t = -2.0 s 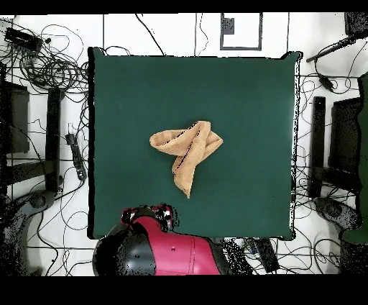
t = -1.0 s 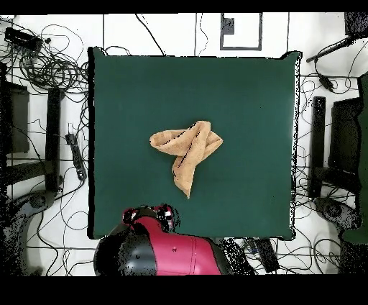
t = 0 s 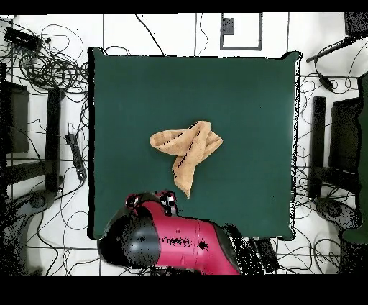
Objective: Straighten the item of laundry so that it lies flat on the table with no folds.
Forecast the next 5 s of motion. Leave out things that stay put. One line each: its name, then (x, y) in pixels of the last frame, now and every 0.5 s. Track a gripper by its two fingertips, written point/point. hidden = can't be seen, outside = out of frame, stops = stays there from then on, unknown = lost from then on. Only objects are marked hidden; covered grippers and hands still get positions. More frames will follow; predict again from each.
gripper: (153, 191)/(167, 190) (162, 153)/(176, 153) (168, 128)/(181, 128) (170, 110)/(183, 110) (172, 100)/(185, 99) (173, 95)/(186, 95) (173, 95)/(186, 94) (173, 95)/(186, 94) (177, 96)/(190, 95) (184, 95)/(197, 95) (191, 95)/(204, 96)

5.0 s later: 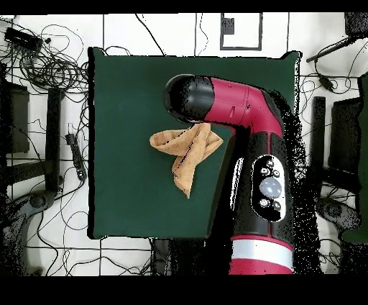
gripper: (191, 95)/(204, 96) (205, 97)/(218, 98) (204, 99)/(217, 100) (204, 99)/(217, 100) (208, 98)/(221, 100) (216, 98)/(229, 100) (216, 99)/(228, 100) (212, 98)/(224, 99) (208, 98)/(221, 98) (209, 97)/(221, 98) (214, 97)/(227, 98)

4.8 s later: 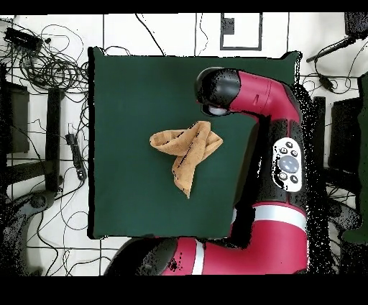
gripper: (211, 97)/(223, 98) (221, 98)/(234, 99) (225, 99)/(237, 100) (225, 99)/(237, 100) (223, 103)/(236, 105) (224, 105)/(237, 107) (225, 104)/(238, 106) (225, 104)/(238, 106) (225, 105)/(237, 107) (222, 112)/(233, 113) (217, 118)/(229, 120)

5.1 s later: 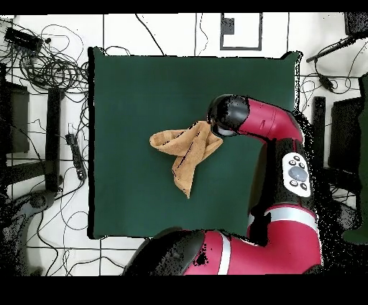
gripper: (217, 119)/(228, 120) (215, 122)/(226, 124) (214, 122)/(226, 124) (214, 122)/(225, 123) (215, 123)/(226, 125) (213, 126)/(224, 128) stops

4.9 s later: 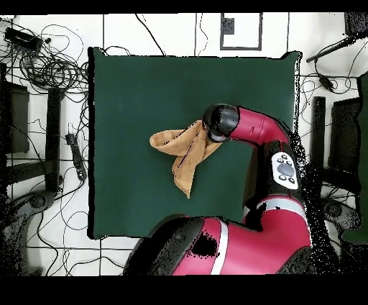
gripper: (211, 124)/(222, 126) (215, 128)/(226, 129) (218, 127)/(230, 128) (218, 126)/(230, 128) (218, 126)/(229, 127) (218, 125)/(230, 126) (218, 125)/(229, 126) (217, 127)/(229, 128) (216, 128)/(227, 129) (207, 127)/(218, 127) (194, 123)/(206, 122)

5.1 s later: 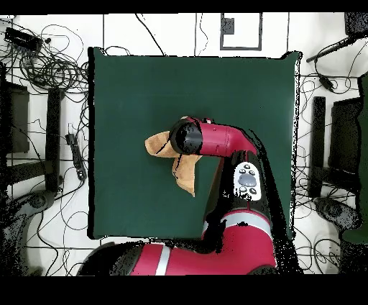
orange towel: (181, 150) (181, 150) (181, 151) (181, 152) (180, 153) (176, 158) (170, 167) (167, 173) stops
gripper: (194, 123)/(205, 122) (196, 124)/(207, 123) (195, 127)/(206, 127) (194, 129)/(205, 129) (193, 131)/(204, 131) (187, 138)/(198, 139) (174, 155)/(185, 156) (169, 161)/(180, 161) stops

